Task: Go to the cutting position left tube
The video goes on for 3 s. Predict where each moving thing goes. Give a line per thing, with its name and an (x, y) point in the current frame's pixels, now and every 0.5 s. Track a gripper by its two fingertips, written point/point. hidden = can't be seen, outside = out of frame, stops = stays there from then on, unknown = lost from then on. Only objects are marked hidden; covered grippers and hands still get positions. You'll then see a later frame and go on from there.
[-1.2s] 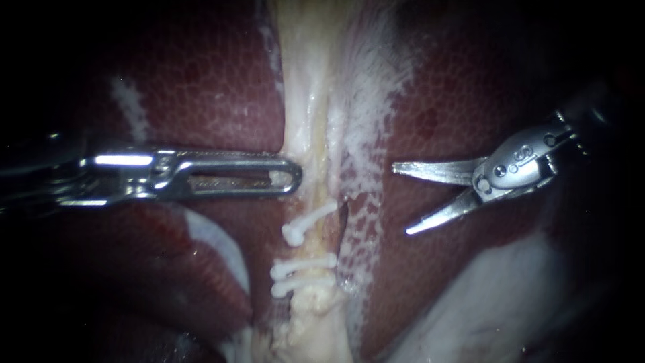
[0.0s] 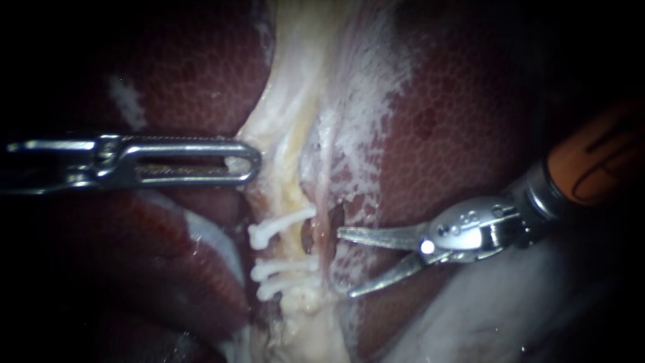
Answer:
left gripper: (261, 161)/(255, 165) (252, 168)/(247, 172) stops
right gripper: (339, 233)/(349, 295) (295, 235)/(306, 293) (292, 232)/(292, 289) (283, 239)/(278, 293) (274, 245)/(262, 292) (265, 255)/(256, 282) (257, 265)/(251, 273)

